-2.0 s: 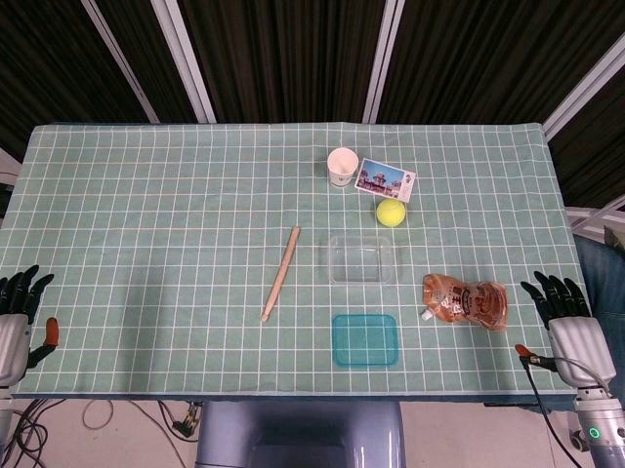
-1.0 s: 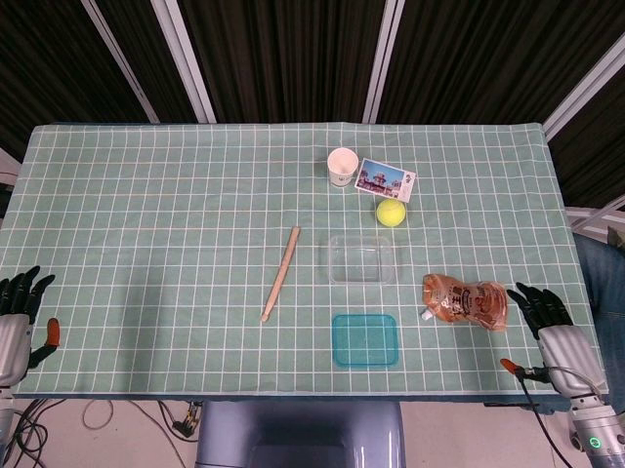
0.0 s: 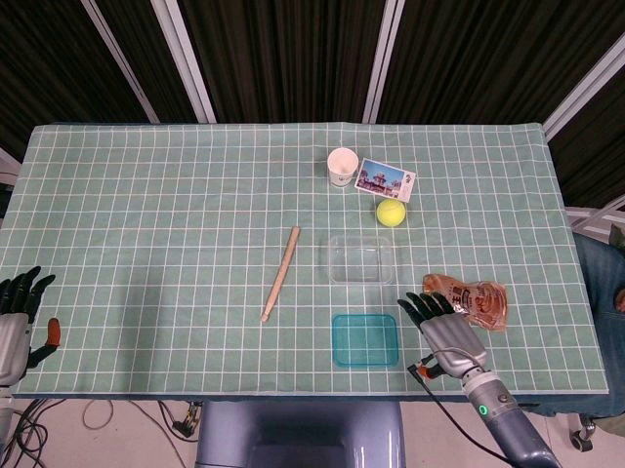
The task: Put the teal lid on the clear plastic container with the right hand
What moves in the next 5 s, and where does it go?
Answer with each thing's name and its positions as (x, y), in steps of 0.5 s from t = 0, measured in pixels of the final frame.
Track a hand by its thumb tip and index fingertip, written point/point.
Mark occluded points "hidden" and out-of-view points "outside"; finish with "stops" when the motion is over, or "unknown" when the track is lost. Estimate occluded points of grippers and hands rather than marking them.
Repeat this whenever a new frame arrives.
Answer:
right robot hand: (418, 368)/(398, 300) (377, 374)/(359, 307) (367, 370)/(352, 303) stops

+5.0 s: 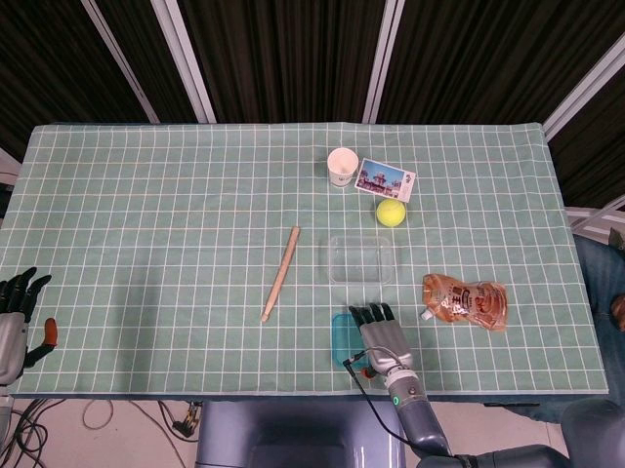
teal plastic lid: (365, 340) (364, 339) (362, 338) (357, 339) (360, 337) (380, 323) (394, 295) (383, 256) (366, 254) (358, 254) (354, 257)
right robot hand: (362, 370)/(349, 306) (361, 369)/(348, 305) (359, 369)/(347, 304) (356, 370)/(343, 306) (359, 368)/(346, 302) (377, 356)/(366, 287) (392, 330)/(379, 257) (380, 288)/(368, 218) (363, 283)/(352, 216) (354, 283)/(341, 218) (349, 286)/(335, 222)

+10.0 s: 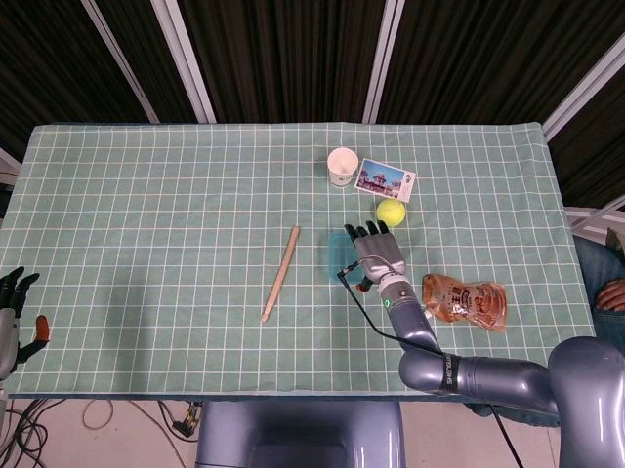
right robot hand: (357, 286)/(345, 225) (356, 287)/(344, 226) (357, 286)/(344, 227) (357, 285)/(345, 229) (364, 283)/(353, 226) (377, 281)/(369, 230) (381, 280)/(382, 270) (374, 278)/(376, 272) (370, 275)/(371, 269) (372, 270)/(373, 265) (370, 276)/(371, 270)

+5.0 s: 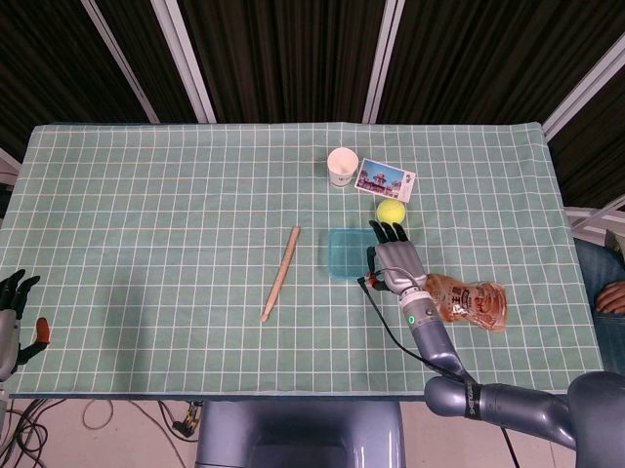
right robot hand: (370, 276)/(371, 270) (373, 276)/(374, 270) (371, 267)/(373, 261) (376, 239)/(379, 234) (375, 231)/(378, 225) (372, 234)/(375, 229) (375, 236)/(378, 232) (375, 237)/(377, 233) (367, 235)/(369, 230) (350, 239)/(352, 236) (338, 242)/(340, 238)

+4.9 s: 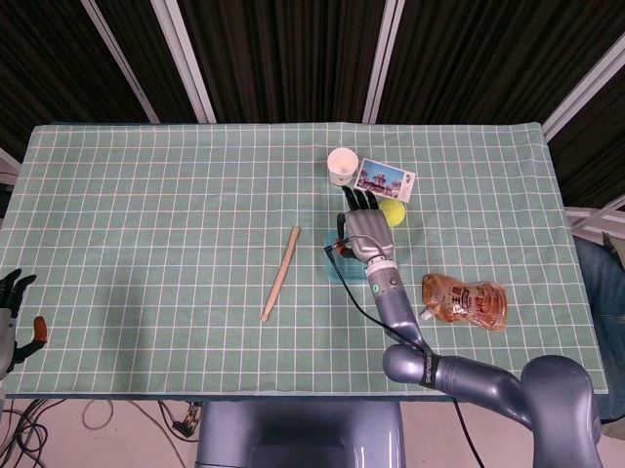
robot's right hand: (344, 209) (340, 207) (337, 209) (337, 208) (337, 212) (341, 212) (343, 213) (341, 222) (343, 220) (345, 217) (347, 216)

